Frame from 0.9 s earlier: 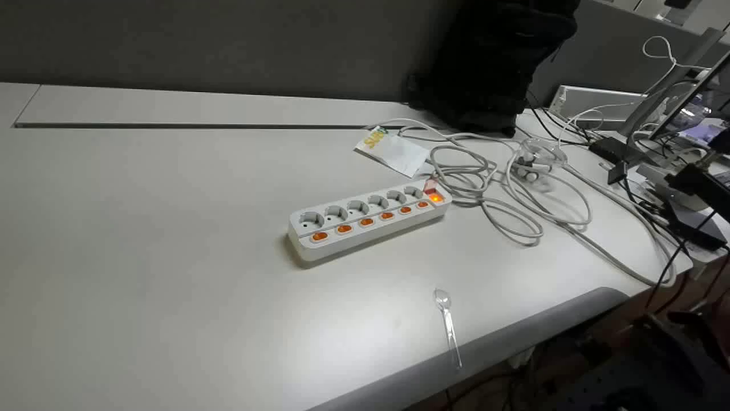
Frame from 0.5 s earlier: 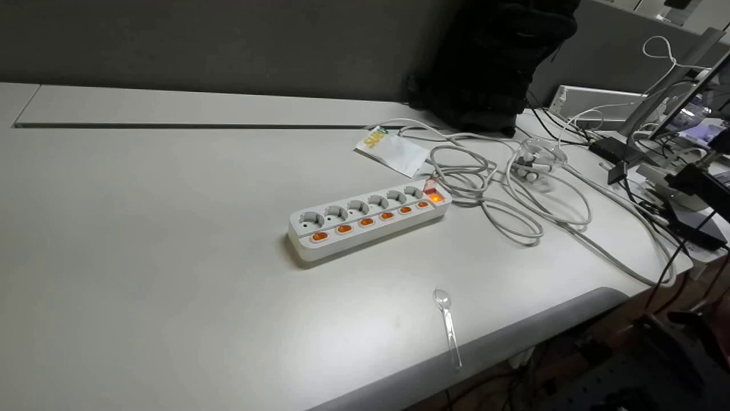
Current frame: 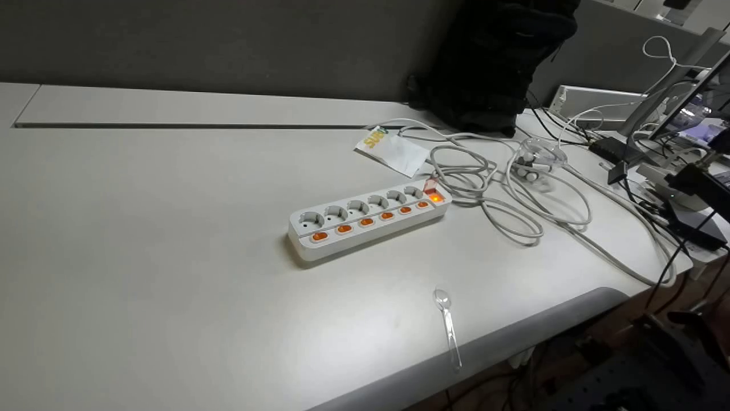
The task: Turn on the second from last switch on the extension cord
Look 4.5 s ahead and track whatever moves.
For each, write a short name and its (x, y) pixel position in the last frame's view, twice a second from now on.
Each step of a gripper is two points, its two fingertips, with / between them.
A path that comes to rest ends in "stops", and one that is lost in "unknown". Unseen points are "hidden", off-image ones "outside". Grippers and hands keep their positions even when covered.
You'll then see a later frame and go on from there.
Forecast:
black robot gripper: outside (540, 9)/(601, 24) (495, 89)/(533, 93) (469, 141)/(483, 141) (467, 173)/(472, 173) (466, 185)/(471, 185) (456, 188)/(460, 188) (427, 202)/(432, 202) (421, 205)/(425, 205) (422, 205)/(427, 205)

